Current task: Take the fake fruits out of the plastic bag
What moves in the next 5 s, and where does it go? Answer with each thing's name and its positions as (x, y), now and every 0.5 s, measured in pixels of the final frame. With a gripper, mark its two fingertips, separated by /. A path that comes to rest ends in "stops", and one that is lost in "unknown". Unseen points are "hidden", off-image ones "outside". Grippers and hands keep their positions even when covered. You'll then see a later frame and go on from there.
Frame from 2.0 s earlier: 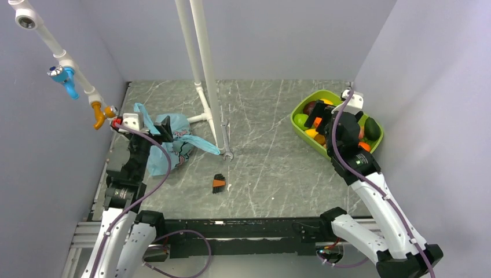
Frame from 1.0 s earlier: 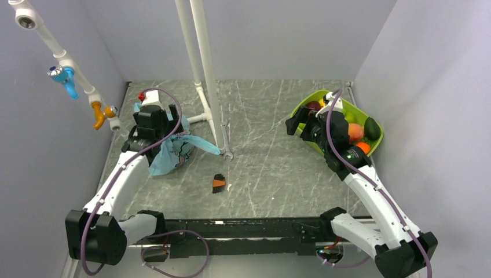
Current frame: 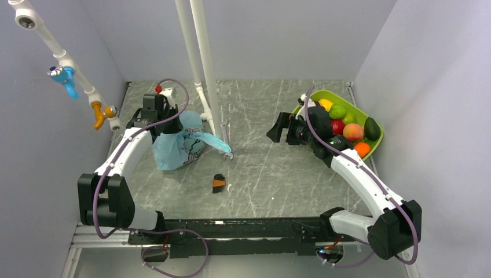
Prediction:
light blue plastic bag: (180, 141) (186, 158) (187, 165) (187, 166) (187, 167) (189, 166) stops
robot's left gripper: (182, 127)/(182, 127) (189, 148)/(189, 148) (177, 161)/(196, 162) (168, 166)/(184, 163) (180, 167)/(181, 167) (183, 165)/(183, 165) (184, 165)/(184, 165) (179, 164)/(179, 164) (167, 161)/(168, 161) (173, 150)/(190, 152) (173, 141)/(193, 150)
robot's right gripper: (267, 134)/(286, 135) (250, 154)/(267, 148) (224, 172)/(239, 158) (199, 162)/(216, 152) (191, 153)/(207, 148) (182, 163)/(195, 160) (191, 160)/(199, 159) (205, 159)/(206, 159) (222, 157)/(222, 157) stops

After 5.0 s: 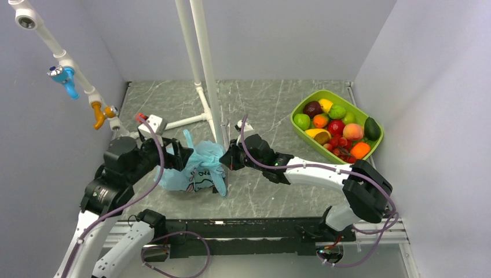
robot's left gripper: (172, 140)/(193, 149) (192, 153)/(207, 164) (199, 165)/(201, 166) (173, 151)/(173, 151) (175, 152)/(175, 152) (175, 152)/(175, 152) (172, 152)/(172, 152) (157, 150)/(170, 152) (157, 134)/(183, 137) (183, 127)/(201, 132) (189, 133)/(189, 133)
robot's right gripper: (220, 159)/(221, 159) (221, 159)/(221, 159) (220, 157)/(221, 157) (236, 156)/(236, 156) (225, 159)/(235, 154) (201, 161)/(215, 148) (218, 158)/(221, 155) (228, 155)/(228, 155) (224, 159)/(225, 158) (226, 158)/(226, 157) (220, 163)/(237, 150)

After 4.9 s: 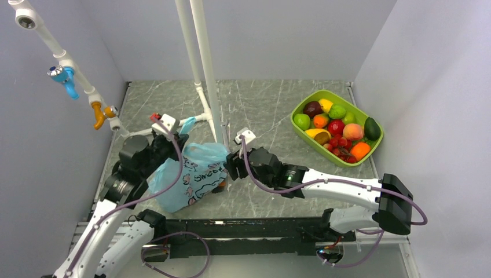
light blue plastic bag: (188, 173) (188, 172) (187, 170) (186, 167) (226, 148) (243, 160) (248, 168) (248, 170) (248, 171) (248, 168) (249, 164)
robot's left gripper: (188, 135)/(188, 135) (195, 133)/(195, 133) (188, 131)/(188, 131) (161, 124)/(161, 124) (190, 104)/(190, 104) (233, 131)/(233, 131) (233, 158)/(233, 159) (229, 165)/(230, 165) (227, 167)/(227, 167) (210, 161)/(219, 174) (217, 184)/(227, 192)
robot's right gripper: (224, 164)/(236, 155) (198, 160)/(217, 142) (201, 146)/(204, 144) (219, 119)/(220, 119) (264, 103)/(265, 103) (283, 141)/(293, 139) (281, 143)/(302, 132) (238, 179)/(250, 157) (246, 182)/(257, 161) (252, 154)/(252, 154) (265, 134)/(265, 134)

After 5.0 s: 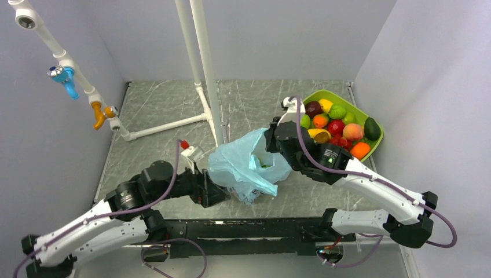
light blue plastic bag: (249, 164) (250, 158) (242, 163) (242, 168) (241, 165) (240, 164) (248, 187) (234, 168) (219, 161) (209, 166) (205, 167)
small striped toy watermelon: (264, 167) (264, 158) (252, 157) (248, 161) (248, 165) (247, 162) (267, 195) hidden (219, 160) (217, 162) (215, 163)
elongated green fake fruit: hidden hidden hidden hidden (232, 166) (232, 164) (250, 201) hidden hidden (207, 172) (207, 173)
robot's left gripper: (219, 187)/(230, 195) (219, 159)/(234, 172) (228, 140)/(249, 152) (230, 156)/(230, 156) (227, 161)/(227, 161) (221, 161)/(221, 161) (224, 162)/(224, 162) (217, 149)/(217, 149) (206, 129)/(206, 129) (184, 150)/(184, 150) (180, 149)/(180, 149)
robot's right gripper: (266, 132)/(267, 132) (251, 121)/(252, 121) (235, 135)/(236, 135) (246, 154)/(265, 141) (273, 163)/(284, 160) (287, 155)/(307, 153) (267, 163)/(282, 144) (275, 152)/(298, 145) (246, 123)/(266, 118) (255, 113)/(270, 104) (208, 184)/(212, 162)

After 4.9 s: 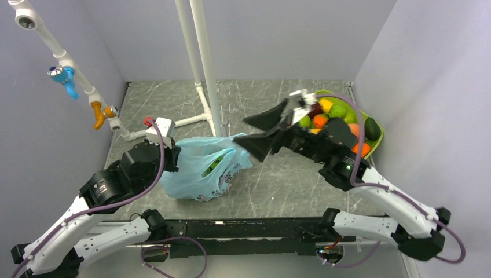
light blue plastic bag: (206, 167) (202, 167) (199, 167) (193, 164) (193, 164) (192, 164) (186, 164) (177, 163) (179, 171) (180, 177) (181, 181)
small striped toy watermelon: (216, 164) (211, 161) hidden (207, 161) (206, 163) (206, 163) (200, 158) (189, 148) (189, 155) hidden hidden
elongated green fake fruit: (207, 172) (206, 174) hidden hidden (202, 184) (202, 182) (197, 178) (187, 170) (186, 170) (184, 173) hidden
robot's left gripper: (180, 148)/(180, 148) (180, 154)/(180, 154) (175, 154)/(193, 159) (181, 131)/(206, 140) (173, 135)/(198, 145) (166, 133)/(191, 143) (169, 131)/(169, 131) (168, 118)/(168, 118) (176, 139)/(176, 139) (183, 143)/(183, 143) (188, 149)/(188, 149)
robot's right gripper: (233, 139)/(243, 120) (211, 183)/(226, 168) (212, 163)/(219, 158) (208, 170)/(209, 170) (208, 196)/(208, 195) (208, 208)/(208, 207) (198, 210)/(198, 210) (185, 227)/(185, 226) (215, 245)/(215, 219) (210, 210)/(210, 208) (185, 195)/(185, 194)

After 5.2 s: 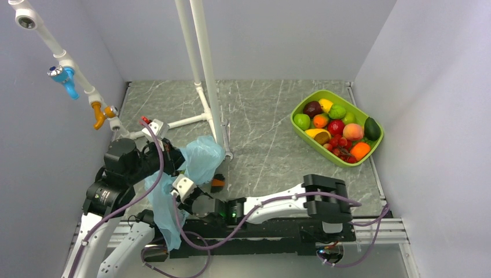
light blue plastic bag: (181, 181) (190, 173) (188, 177) (189, 175) (188, 171) (191, 170) (194, 173) (196, 174) (195, 171) stops
elongated green fake fruit: hidden hidden (186, 169) (183, 179) (183, 176) (189, 174) (192, 174) hidden (189, 176) hidden hidden
robot's left gripper: (190, 153)/(190, 153) (183, 152)/(183, 152) (168, 154)/(187, 160) (150, 176)/(173, 177) (166, 186)/(177, 185) (173, 197)/(173, 197) (178, 195)/(178, 195) (180, 196)/(180, 196) stops
robot's right gripper: (178, 191)/(180, 189) (212, 185)/(220, 179) (189, 208)/(203, 189) (185, 193)/(201, 178) (180, 164)/(200, 155) (222, 155)/(243, 149) (204, 208)/(213, 184) (198, 176)/(203, 172) (180, 183)/(193, 166) (176, 182)/(191, 165) (183, 174)/(189, 167)

